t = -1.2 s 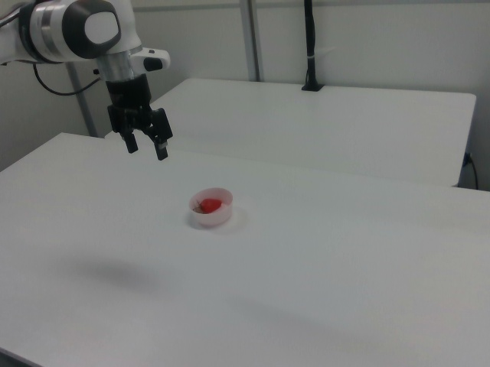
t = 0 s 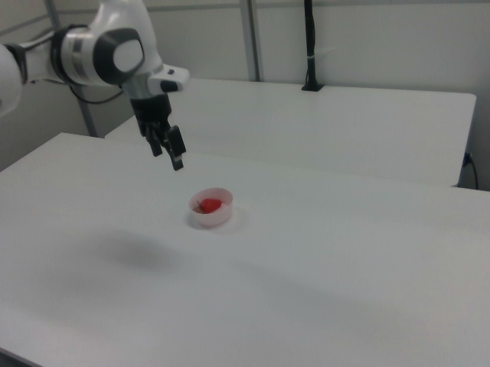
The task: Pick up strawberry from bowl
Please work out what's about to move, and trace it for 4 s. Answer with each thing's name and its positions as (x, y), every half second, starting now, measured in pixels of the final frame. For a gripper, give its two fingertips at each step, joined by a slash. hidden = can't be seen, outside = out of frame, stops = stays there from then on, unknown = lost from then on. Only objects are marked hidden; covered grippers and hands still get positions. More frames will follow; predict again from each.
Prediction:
red strawberry: (209, 206) (209, 206) (209, 206) (209, 206) (208, 205) (205, 204) (215, 216) (226, 231) (239, 290)
gripper: (179, 168)/(160, 156) (200, 198)/(192, 181) (214, 207)/(211, 191) (216, 210)/(213, 195) (215, 214)/(213, 201) (212, 207)/(209, 199) (218, 193)/(212, 186) (278, 225)/(269, 220) (285, 223)/(268, 214)

